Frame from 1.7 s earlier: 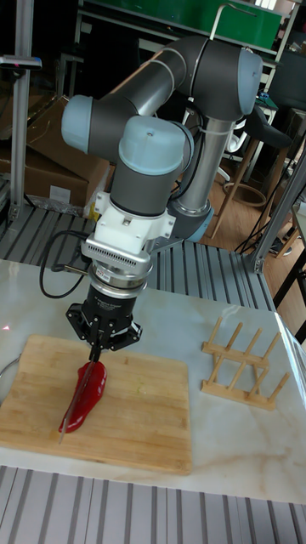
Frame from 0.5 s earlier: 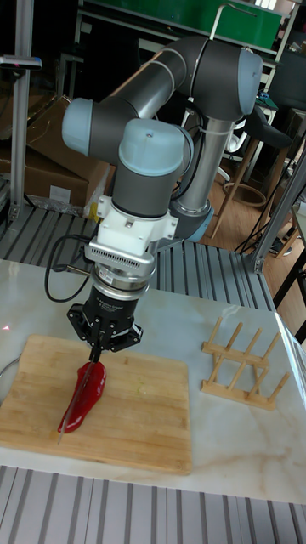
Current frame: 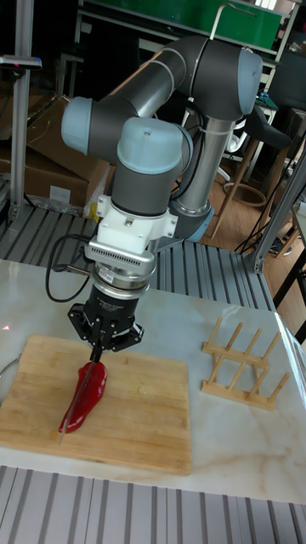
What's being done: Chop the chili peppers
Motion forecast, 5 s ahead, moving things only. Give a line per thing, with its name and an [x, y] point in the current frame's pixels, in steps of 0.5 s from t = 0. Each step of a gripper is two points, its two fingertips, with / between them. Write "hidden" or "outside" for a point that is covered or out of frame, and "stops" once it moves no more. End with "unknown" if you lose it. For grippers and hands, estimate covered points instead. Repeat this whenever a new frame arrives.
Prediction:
steel cleaver: [81, 390] [83, 391] [84, 392] [84, 392] [85, 393] [85, 393] [86, 393] [87, 393] stops
black two-finger gripper: [92, 361]/[97, 362] [93, 362]/[98, 363] [93, 363]/[99, 364] [93, 363]/[99, 364] [93, 363]/[99, 364] [93, 363]/[99, 364] [94, 364]/[100, 365] [95, 364]/[101, 365] stops

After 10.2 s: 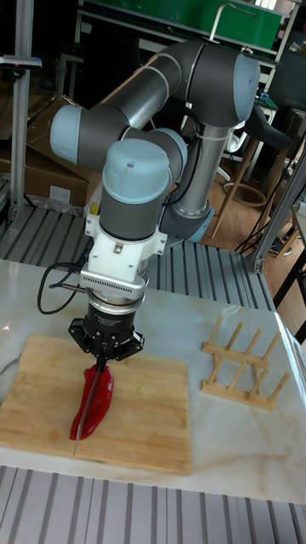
red chili pepper: [94, 402] [94, 400] [95, 398] [97, 396] [98, 396] [97, 395] [96, 395] [98, 395] [101, 396] stops
steel cleaver: [91, 399] [91, 398] [91, 396] [93, 394] [93, 394] [93, 394] [92, 394] [93, 396] [96, 398] stops
black two-finger gripper: [98, 370]/[103, 372] [97, 369]/[103, 370] [98, 367]/[104, 369] [100, 365]/[106, 367] [101, 364]/[106, 366] [100, 365]/[106, 366] [100, 365]/[105, 367] [101, 366]/[107, 368] [104, 368]/[109, 369] stops

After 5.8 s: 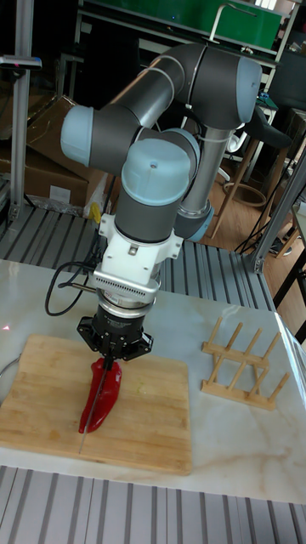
red chili pepper: [102, 394] [103, 396] [103, 396] [103, 396] [103, 396] [103, 396] [103, 396] [102, 396] [101, 396] [102, 393] [105, 387]
steel cleaver: [98, 398] [99, 399] [99, 400] [99, 400] [99, 400] [99, 400] [99, 400] [100, 400] [100, 399] [101, 396] [103, 389]
black two-finger gripper: [105, 369]/[110, 370] [105, 371]/[111, 372] [105, 371]/[111, 373] [105, 371]/[111, 373] [105, 371]/[110, 373] [104, 371]/[110, 373] [104, 371]/[110, 373] [103, 371]/[109, 373] [103, 371]/[108, 372] [103, 368]/[109, 369] [106, 361]/[111, 362]

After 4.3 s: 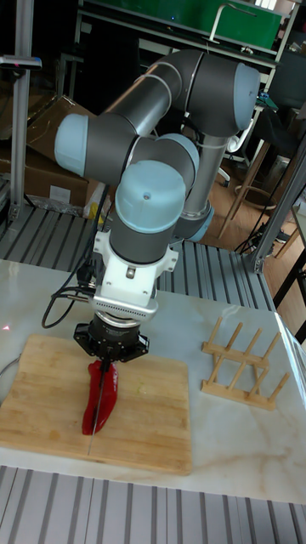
red chili pepper: [101, 395] [104, 389] [107, 383] [107, 383] [107, 383] [107, 382] [106, 382] [106, 383] [105, 383] stops
steel cleaver: [100, 399] [103, 392] [105, 384] [105, 383] [105, 382] [105, 380] [104, 382] [103, 385] [102, 389] [100, 393] [100, 396]
black two-finger gripper: [102, 371]/[108, 372] [105, 364]/[110, 365] [107, 356]/[113, 357] [107, 355]/[113, 356] [107, 354]/[113, 355] [108, 353]/[113, 354] [107, 355]/[113, 356] [106, 358]/[112, 359] [105, 361]/[111, 362] [104, 365]/[110, 366] [104, 368]/[109, 369]

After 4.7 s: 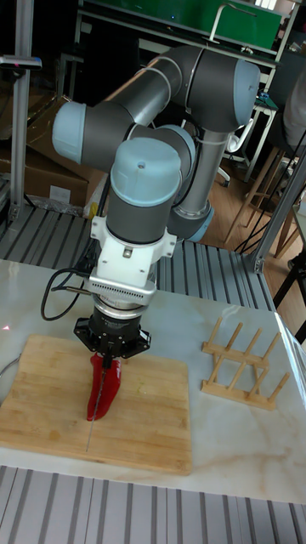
red chili pepper: [104, 385] [104, 385] [104, 386] [104, 387] [104, 387] [103, 387] [104, 386] [105, 385] [105, 383] [106, 381] [107, 378]
steel cleaver: [99, 394] [100, 396] [100, 399] [100, 401] [100, 401] [100, 401] [106, 399] [113, 396] [120, 393] [122, 390] [125, 387]
black two-finger gripper: [104, 367]/[109, 368] [104, 369]/[109, 370] [104, 371]/[109, 372] [104, 372]/[109, 373] [104, 373]/[109, 374] [103, 373]/[109, 374] [103, 373]/[109, 373] [104, 371]/[109, 371] [104, 370]/[109, 369] [104, 368]/[109, 366] [105, 366]/[110, 363]

